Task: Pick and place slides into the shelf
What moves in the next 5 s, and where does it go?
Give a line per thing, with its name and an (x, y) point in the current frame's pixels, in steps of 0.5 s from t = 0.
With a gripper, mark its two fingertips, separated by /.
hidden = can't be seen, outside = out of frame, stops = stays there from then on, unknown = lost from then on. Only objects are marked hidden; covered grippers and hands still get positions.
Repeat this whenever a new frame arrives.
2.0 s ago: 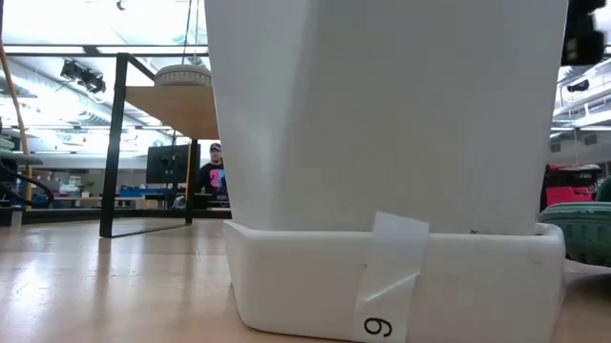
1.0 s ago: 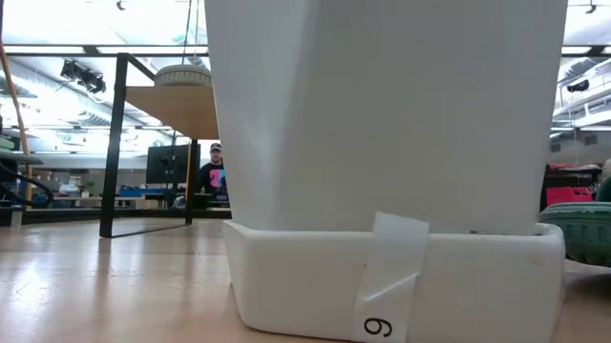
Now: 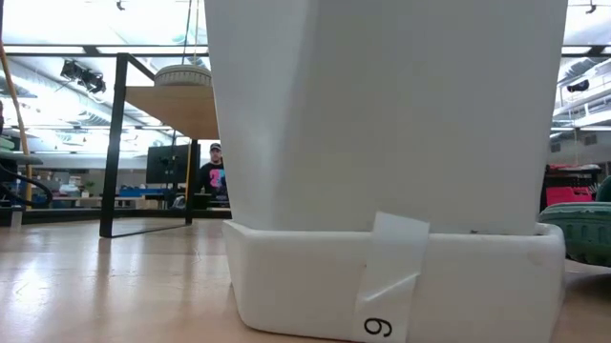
green slide sandal: (590, 227) (590, 227) (592, 231) (596, 236) (607, 188) hidden hidden hidden hidden hidden hidden

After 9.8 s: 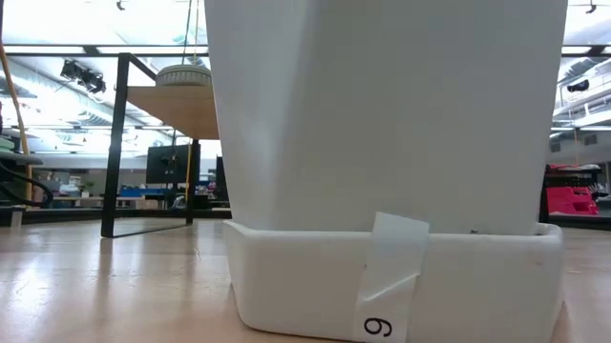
black robot gripper: outside outside outside outside outside outside (459, 182)/(502, 187) (459, 187)/(502, 192) (455, 196)/(498, 201) (455, 207)/(498, 212) (460, 217)/(499, 222)

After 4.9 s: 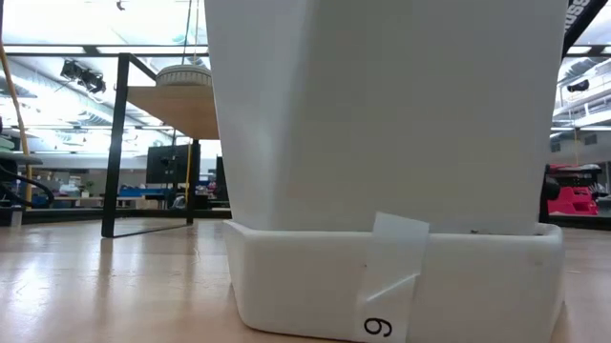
black robot gripper: (458, 217)/(501, 222) (465, 217)/(491, 222) (462, 207)/(481, 212) (452, 179)/(471, 183) outside outside outside outside outside outside outside

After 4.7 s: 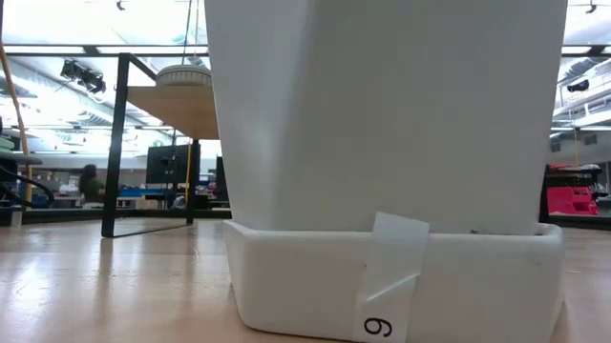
wooden shelf with black frame: (320, 137) (320, 137) (320, 137) (321, 137) (332, 136) stops

